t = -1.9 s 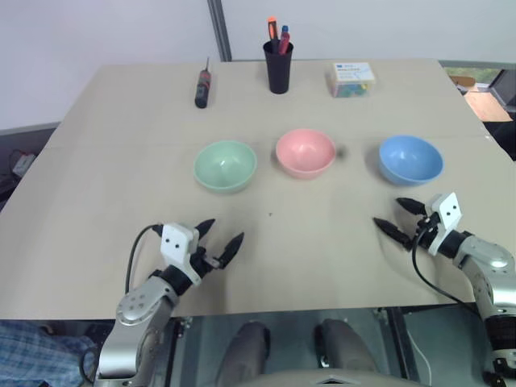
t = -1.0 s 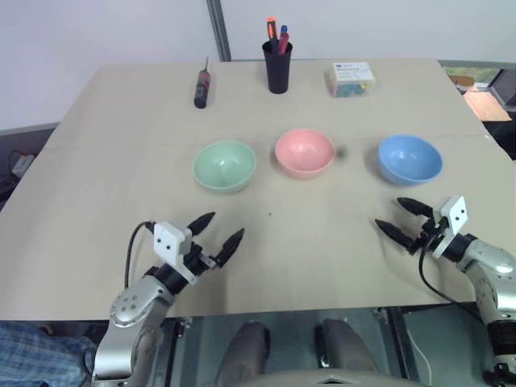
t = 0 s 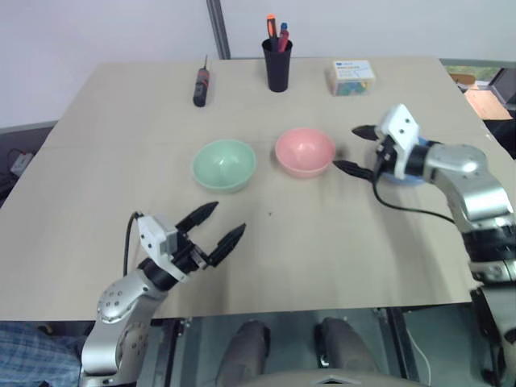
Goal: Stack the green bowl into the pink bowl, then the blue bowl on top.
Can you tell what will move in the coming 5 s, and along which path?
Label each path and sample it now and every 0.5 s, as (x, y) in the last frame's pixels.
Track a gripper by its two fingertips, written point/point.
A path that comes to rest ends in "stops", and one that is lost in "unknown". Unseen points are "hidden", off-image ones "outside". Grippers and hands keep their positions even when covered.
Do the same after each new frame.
pink bowl: (305, 152) (305, 152) (305, 151) (309, 146) (314, 160) (303, 191) (299, 199) stops
left gripper: (218, 202)/(246, 223) (217, 187)/(248, 210) (219, 176)/(251, 202) (222, 176)/(254, 204) (225, 179)/(257, 207) (228, 178)/(258, 207) (232, 175)/(261, 207) (232, 170)/(261, 199) (215, 155)/(246, 179) (219, 156)/(244, 173) (229, 161)/(245, 172)
right gripper: (352, 131)/(332, 162) (319, 133)/(307, 165) (310, 148)/(302, 179) (311, 162)/(306, 174) (320, 182)/(317, 187) (307, 205)/(309, 211) (311, 190)/(309, 224) (353, 161)/(344, 198) (384, 146)/(372, 186) (390, 147)/(377, 187) (391, 150)/(378, 190)

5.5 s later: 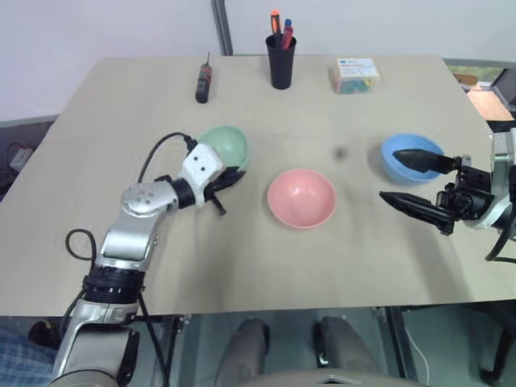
green bowl: (221, 152) (256, 163) (290, 192) (299, 195) stops
blue bowl: (410, 159) (410, 159) (410, 159) (410, 159) (410, 159) (413, 154) (403, 150) (348, 135) (276, 159) (294, 191) (298, 192)
left gripper: (239, 167)/(246, 171) (266, 167)/(271, 179) (293, 179)/(294, 201) (276, 138)/(286, 178) (247, 105)/(261, 141) (234, 115)/(247, 152) (235, 121)/(248, 159) (214, 138)/(227, 174) (189, 158)/(200, 193) (189, 156)/(202, 190) (189, 162)/(207, 189)
right gripper: (392, 153)/(379, 193) (387, 158)/(375, 198) (385, 163)/(374, 203) (389, 170)/(374, 208) (386, 150)/(364, 181) (387, 159)/(366, 177) (385, 163)/(374, 170) (337, 155)/(327, 165) (272, 184)/(264, 198) (288, 171)/(283, 202) (358, 161)/(344, 185)

